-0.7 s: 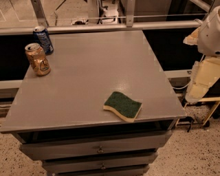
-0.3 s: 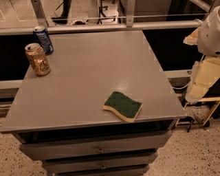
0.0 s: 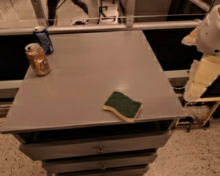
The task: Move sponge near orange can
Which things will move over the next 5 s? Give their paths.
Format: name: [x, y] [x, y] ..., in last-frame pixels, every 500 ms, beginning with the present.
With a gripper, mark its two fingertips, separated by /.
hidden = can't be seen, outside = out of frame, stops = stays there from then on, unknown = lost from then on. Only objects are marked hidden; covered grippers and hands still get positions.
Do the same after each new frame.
green and yellow sponge: [123, 106] [123, 106] [123, 106] [123, 106] [123, 106] [123, 106] [122, 107] [121, 108] [120, 108] [121, 106] [119, 96]
robot gripper: [189, 100]/[183, 42] [161, 106]/[158, 50] [149, 112]/[148, 57] [145, 118]/[146, 64] [134, 127]/[137, 74] [127, 132]/[133, 82] [124, 130]/[130, 88] [124, 124]/[128, 93] [124, 119]/[126, 98] [125, 117]/[127, 97] [123, 107]/[125, 87]

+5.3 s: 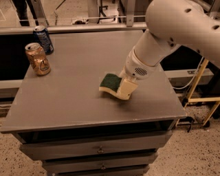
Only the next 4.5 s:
green and yellow sponge: [117, 86] [107, 78] [97, 69] [85, 66] [73, 63] [67, 65] [61, 70] [63, 73] stops
robot gripper: [120, 96]/[123, 78] [111, 87]/[113, 70] [101, 79]/[103, 62] [89, 75]/[91, 59] [77, 71]/[80, 56] [70, 73]/[73, 58] [63, 77]/[67, 62] [62, 82]/[70, 52] [67, 82]/[75, 47] [83, 80]/[92, 46]

